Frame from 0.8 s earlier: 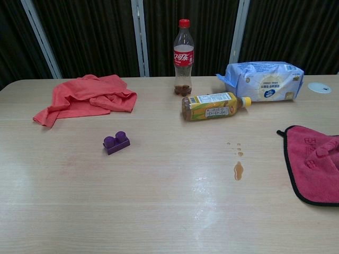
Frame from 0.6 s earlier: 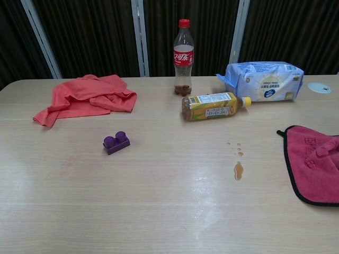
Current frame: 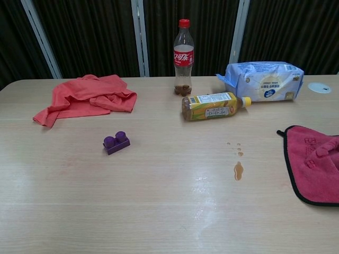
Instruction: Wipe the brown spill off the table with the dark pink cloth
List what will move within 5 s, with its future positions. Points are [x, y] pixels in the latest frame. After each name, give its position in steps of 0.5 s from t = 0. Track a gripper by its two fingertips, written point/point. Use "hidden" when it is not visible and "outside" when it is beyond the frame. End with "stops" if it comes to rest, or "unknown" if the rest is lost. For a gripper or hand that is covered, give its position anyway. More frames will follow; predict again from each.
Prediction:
dark pink cloth with black trim: [322, 166] [322, 166] [322, 166] [322, 166] [318, 168] [290, 169] [247, 177] [226, 181] [251, 157] [267, 151] [235, 171]
robot gripper with orange fingertips: outside outside [336, 122]/[338, 156] [330, 134]/[338, 163] [326, 147]/[326, 158] [292, 150]/[289, 156] [245, 158]/[242, 163] [232, 159]/[228, 164] [267, 138]/[263, 142] [279, 133]/[274, 137] [242, 152]/[236, 156]

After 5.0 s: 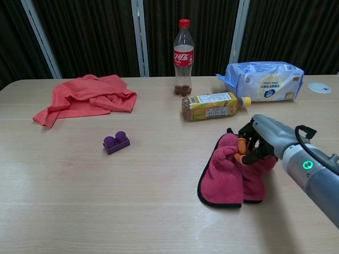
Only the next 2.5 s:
dark pink cloth with black trim: [235, 171] [267, 144] [299, 129] [308, 136] [306, 143] [306, 143]
robot gripper with orange fingertips: [242, 152]/[236, 156] [283, 119]/[277, 123] [323, 99]/[317, 103] [334, 82]/[334, 113] outside outside

